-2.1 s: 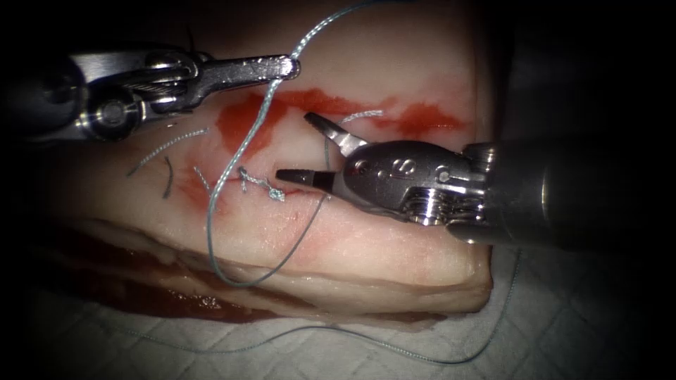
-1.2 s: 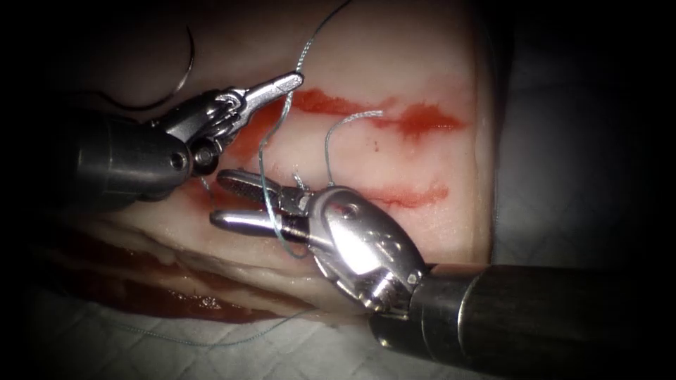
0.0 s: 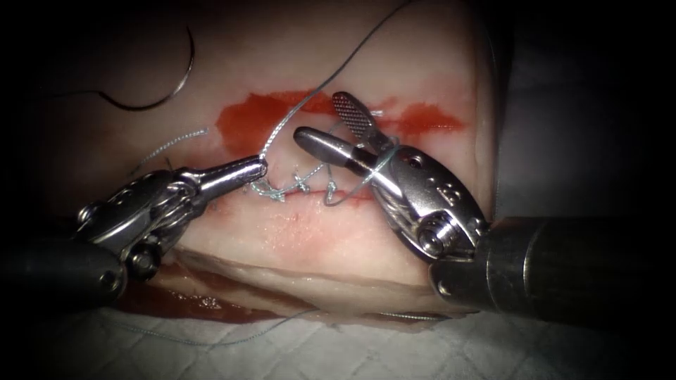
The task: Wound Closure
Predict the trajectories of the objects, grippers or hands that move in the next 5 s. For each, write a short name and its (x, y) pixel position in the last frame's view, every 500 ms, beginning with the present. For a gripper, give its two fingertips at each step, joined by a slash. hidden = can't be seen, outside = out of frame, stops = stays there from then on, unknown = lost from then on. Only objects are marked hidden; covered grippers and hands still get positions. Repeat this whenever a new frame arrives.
long blue suture thread: (317, 174) (333, 185) (333, 185) (333, 185) (333, 185) (332, 181) (328, 168) (329, 176) (330, 184) (331, 190) (335, 190)
short blue suture tail: (333, 133) (333, 133) (332, 134) (332, 135) (329, 135) (333, 133) (348, 142) (338, 176) (328, 210) (319, 238) (315, 242)
left gripper: (264, 161)/(266, 170) (306, 185)/(308, 194) (305, 182)/(307, 192) (304, 179)/(306, 189) (303, 180)/(305, 190) (300, 168)/(302, 178) (281, 114)/(283, 122) outside outside outside outside
right gripper: (337, 96)/(296, 134) (340, 123)/(300, 146) (334, 126)/(311, 139) (328, 128)/(322, 133) (300, 129)/(297, 134) (318, 131)/(315, 135) (333, 144)/(330, 148) (325, 180)/(321, 186) (317, 217)/(312, 225) (309, 248)/(303, 256) (303, 254)/(300, 263)

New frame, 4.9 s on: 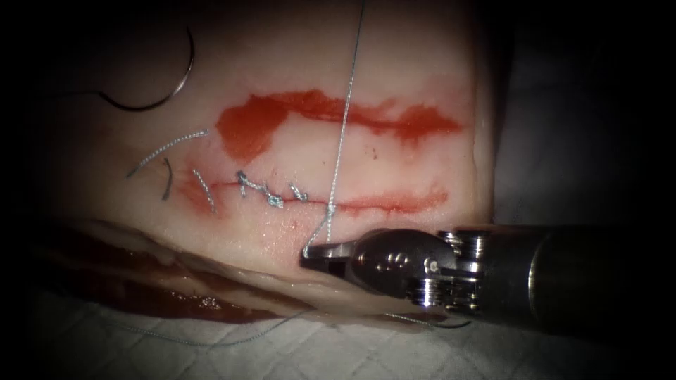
long blue suture thread: (334, 190) (338, 190) (335, 192) (332, 195) (330, 199) (328, 203) (327, 206) (327, 207) (326, 209) (324, 212) (323, 214)
short blue suture tail: (315, 239) (317, 258) (311, 267) (317, 266) (324, 265) (323, 258) (314, 247) (314, 246) (313, 244) stops
right gripper: (303, 252)/(300, 261) (302, 263)/(300, 270) (292, 281)/(293, 289) (293, 279)/(299, 306) (295, 277)/(306, 323) (326, 251)/(333, 312) (370, 196)/(359, 257) (367, 149)/(336, 195) (356, 132)/(317, 170) (341, 133)/(302, 170) (326, 134)/(287, 170)

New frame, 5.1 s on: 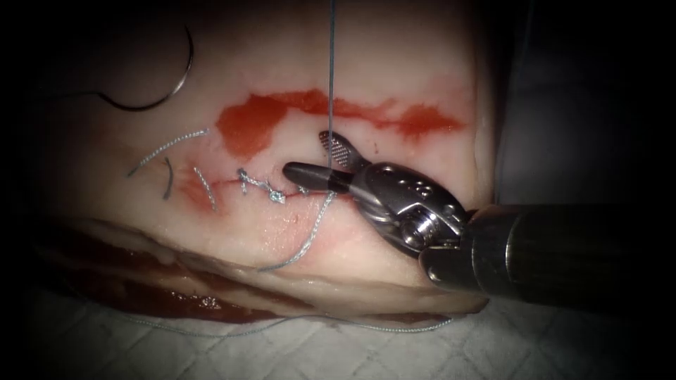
right gripper: (323, 134)/(284, 170) (306, 134)/(266, 168) (296, 136)/(271, 158) (284, 138)/(279, 145) (295, 137)/(283, 149) (313, 129)/(275, 167) (300, 137)/(262, 176) (295, 132)/(263, 164) (283, 138)/(277, 146) stops

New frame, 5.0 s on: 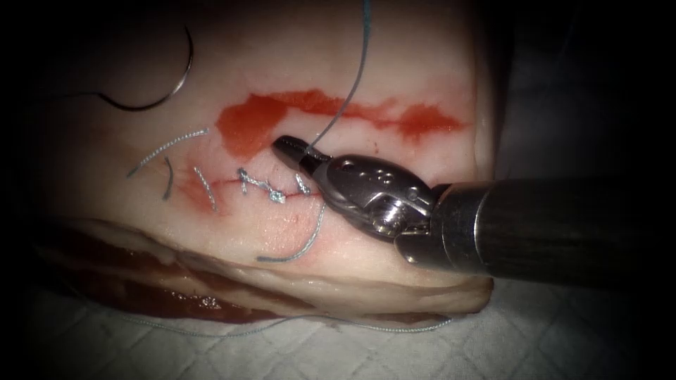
long blue suture thread: (320, 218) (315, 218) (311, 217) (306, 216) (264, 248) (254, 221) (242, 182) (287, 203) (324, 233) (338, 253) (355, 280)
left gripper: outside outside outside outside outside (284, 7)/(281, 15) (204, 81)/(199, 89) outside outside (228, 190)/(217, 301) (227, 168)/(225, 271)
right gripper: (278, 138)/(272, 146) (321, 140)/(305, 160) (364, 143)/(338, 175) (407, 145)/(371, 190) (411, 142)/(375, 189) (395, 152)/(359, 199) (392, 154)/(356, 201) (391, 155)/(354, 203) (392, 156)/(355, 204) (441, 189)/(412, 237) (487, 269)/(463, 319)

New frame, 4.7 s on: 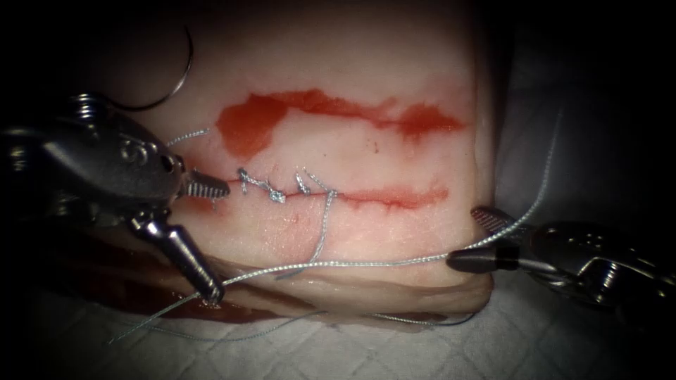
long blue suture thread: (349, 265) (359, 290) (343, 304) (338, 308) (330, 220) (325, 191) (323, 200) (326, 214) (316, 254) (306, 293) (285, 283)
left gripper: (228, 190)/(217, 301) (226, 154)/(230, 251) (209, 152)/(220, 240) (207, 154)/(218, 241) (242, 187)/(249, 283) (277, 198)/(280, 286) (313, 193)/(313, 255) (344, 192)/(342, 208) (339, 237)/(337, 248) (334, 281)/(332, 287) outside
right gripper: (473, 211)/(448, 260) (495, 307)/(473, 358) (523, 375)/(507, 379) (346, 356)/(367, 377) (386, 240)/(406, 259) (393, 195)/(417, 189) (379, 199)/(408, 158) (373, 199)/(403, 157) (390, 173)/(426, 137) (407, 148)/(450, 117) (391, 155)/(431, 128)

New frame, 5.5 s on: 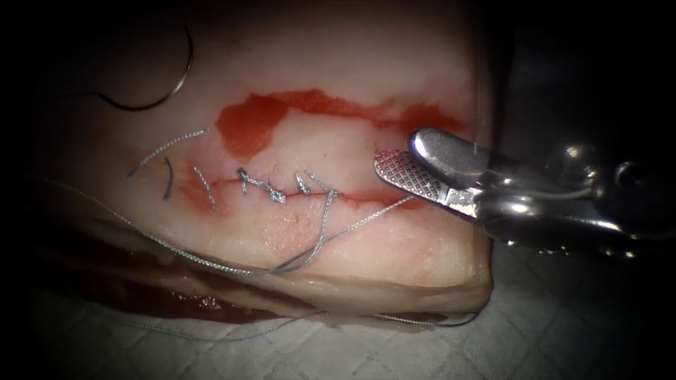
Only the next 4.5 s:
long blue suture thread: (264, 272) (280, 270) (275, 271) (278, 270) (278, 270) (275, 271) stops
short blue suture tail: (317, 243) (317, 243) (317, 243) (318, 235) (308, 209) (291, 176) stops
left gripper: outside (242, 205)/(220, 281) (276, 244)/(268, 318) (290, 229)/(287, 263) (293, 189)/(294, 200) (285, 141)/(287, 152) (287, 137)/(289, 149) (289, 140)/(291, 151) (290, 142)/(293, 154) (289, 148)/(293, 159)
right gripper: (376, 161)/(412, 138) (371, 163)/(406, 140) (365, 166)/(399, 144) (367, 151)/(397, 140) (367, 136)/(374, 162) (347, 132)/(324, 199) (315, 139)/(293, 201) (301, 144)/(280, 203) (287, 149)/(267, 205) (271, 160)/(268, 168)

